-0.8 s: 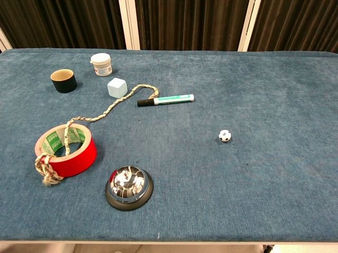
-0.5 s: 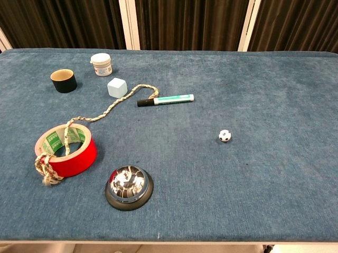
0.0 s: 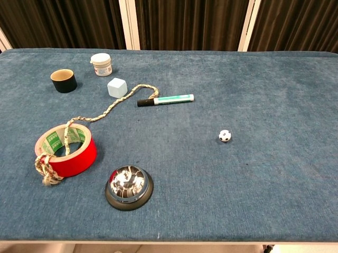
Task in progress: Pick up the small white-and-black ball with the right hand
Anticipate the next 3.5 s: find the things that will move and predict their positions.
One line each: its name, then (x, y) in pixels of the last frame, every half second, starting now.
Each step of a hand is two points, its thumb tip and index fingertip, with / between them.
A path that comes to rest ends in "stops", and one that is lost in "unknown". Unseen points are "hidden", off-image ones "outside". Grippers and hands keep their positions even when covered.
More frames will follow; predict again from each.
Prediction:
right robot hand: outside (337, 113)/(326, 93) (282, 129)/(271, 111) (243, 140)/(233, 123) (232, 141)/(223, 127) (228, 140)/(221, 129) (226, 139)/(221, 130) (225, 137)/(220, 128)

